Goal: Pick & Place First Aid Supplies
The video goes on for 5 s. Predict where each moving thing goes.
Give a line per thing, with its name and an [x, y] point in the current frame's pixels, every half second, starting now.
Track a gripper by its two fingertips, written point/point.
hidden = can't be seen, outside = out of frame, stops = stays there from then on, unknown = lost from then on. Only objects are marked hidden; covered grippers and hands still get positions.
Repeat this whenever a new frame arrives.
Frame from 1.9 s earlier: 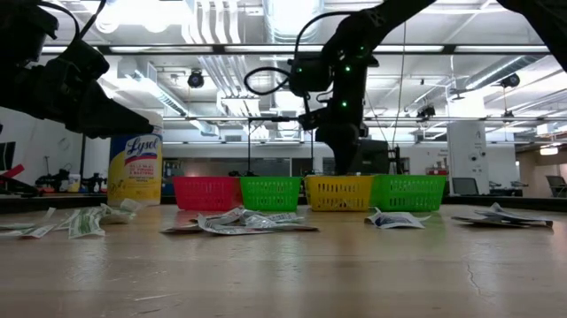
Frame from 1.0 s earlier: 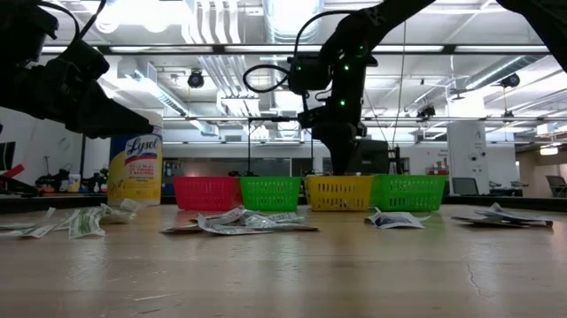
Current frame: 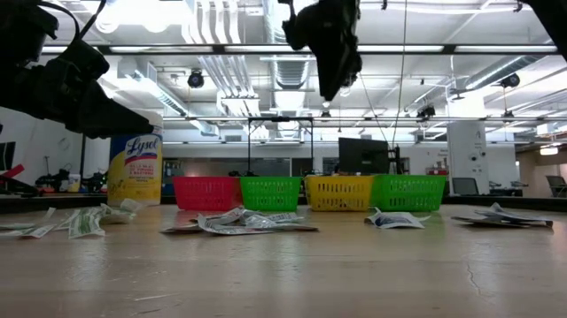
robot's right gripper: [325, 96]/[329, 100] [343, 62]/[346, 70] [355, 57]/[369, 68] [370, 108]/[395, 115] [362, 143]/[389, 148] [359, 166]/[384, 170] [360, 187]/[385, 190] [366, 205]/[390, 208] [372, 215]/[389, 216] [376, 215]/[380, 215] [386, 215]/[386, 215]

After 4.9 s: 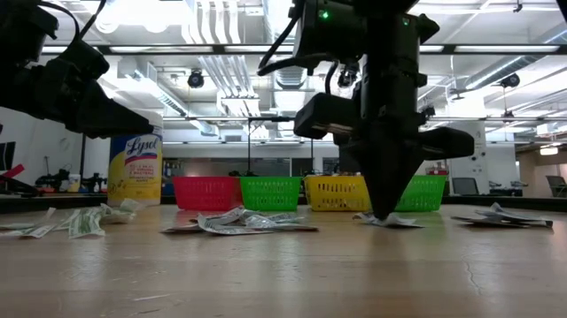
white first aid packet: [390, 217] [386, 190] [369, 126] [346, 110] [329, 100] [335, 108] [333, 129] [330, 169] [333, 186] hidden hidden
white packet with blue print: [386, 221] [372, 219] stops
robot's right gripper: [381, 216]/[382, 216] [375, 182]/[375, 182] [361, 116]/[361, 116] [345, 70]/[345, 70] [328, 90]/[328, 90] [335, 98]/[335, 98] [329, 120]/[329, 120] [326, 162]/[326, 162] [329, 177]/[329, 177] [321, 174]/[328, 176] [317, 120]/[324, 126]

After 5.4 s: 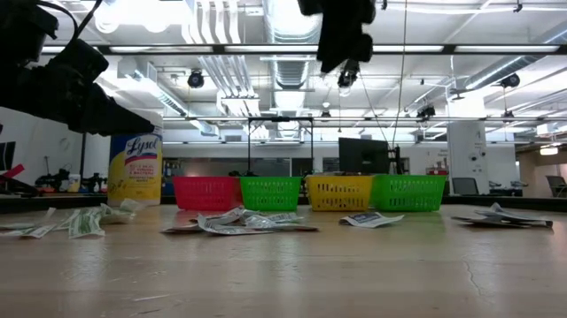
white packet with blue print: [372, 219] [372, 219] [372, 219] [372, 219] [373, 218] [373, 218] [367, 178] [354, 115] [347, 103] [339, 90] [332, 111]
robot's right gripper: [322, 62]/[325, 72] [359, 103]/[350, 111] [372, 183]/[356, 184] [365, 193]/[348, 193] [375, 218]/[358, 217] [374, 237]/[368, 236] [366, 184]/[366, 184] [357, 86]/[357, 86] [342, 60]/[342, 60] [337, 84]/[337, 84] [335, 105]/[335, 105]

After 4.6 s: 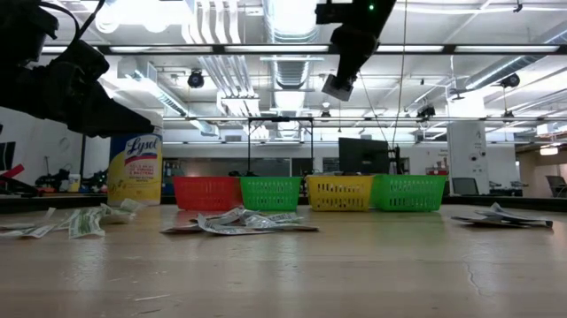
white packet with blue print: [338, 87] [330, 117] [330, 149] [333, 175] hidden hidden hidden hidden hidden hidden hidden
robot's right gripper: [338, 86]/[338, 86] [331, 114]/[331, 114] [328, 148]/[328, 148] [331, 174]/[331, 174] [332, 176]/[332, 177] [361, 163]/[361, 166] [382, 124]/[383, 133] [413, 105]/[403, 118] [451, 120]/[429, 132] [476, 182]/[453, 187] [481, 222]/[458, 222]

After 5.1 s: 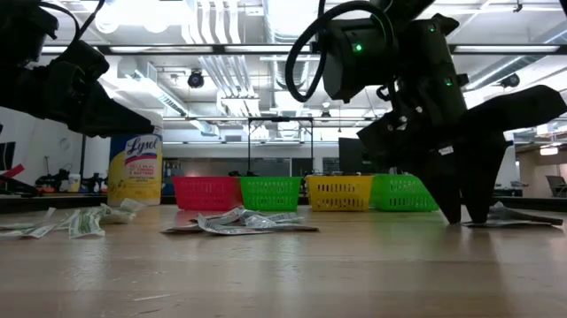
small white packet: [493, 222] [465, 220] [440, 218] [440, 218] [438, 215] [407, 185] [361, 140] [316, 95] [323, 114] [331, 137] [330, 147]
white packet with blue print: [509, 214] [485, 215] [464, 216] [464, 215] [465, 210] [450, 213] [425, 215] [400, 217] stops
long white packet: [524, 218] [502, 218] [483, 218] [483, 218] [487, 217] [491, 219] stops
robot's right gripper: [482, 224]/[460, 223] [451, 224]/[435, 223] [421, 200]/[408, 201] [421, 214]/[409, 214] [425, 228]/[418, 227] [417, 228]/[416, 228] [370, 169]/[370, 169] [305, 94]/[305, 94] [316, 103]/[316, 103] [329, 135]/[329, 135] [334, 148]/[334, 148]

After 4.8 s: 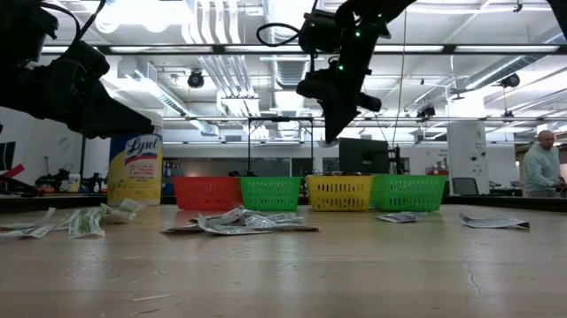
small white packet: [329, 143] [331, 152] [333, 161] [336, 170] hidden hidden hidden hidden hidden hidden hidden
robot's right gripper: [328, 139]/[328, 139] [335, 160]/[335, 160] [333, 166]/[333, 166] [331, 166]/[331, 166] [326, 165]/[335, 167] [322, 139]/[331, 145] [360, 130]/[367, 137] [375, 155]/[387, 160] [403, 185]/[417, 186] [401, 208]/[415, 209] [417, 226]/[427, 226]

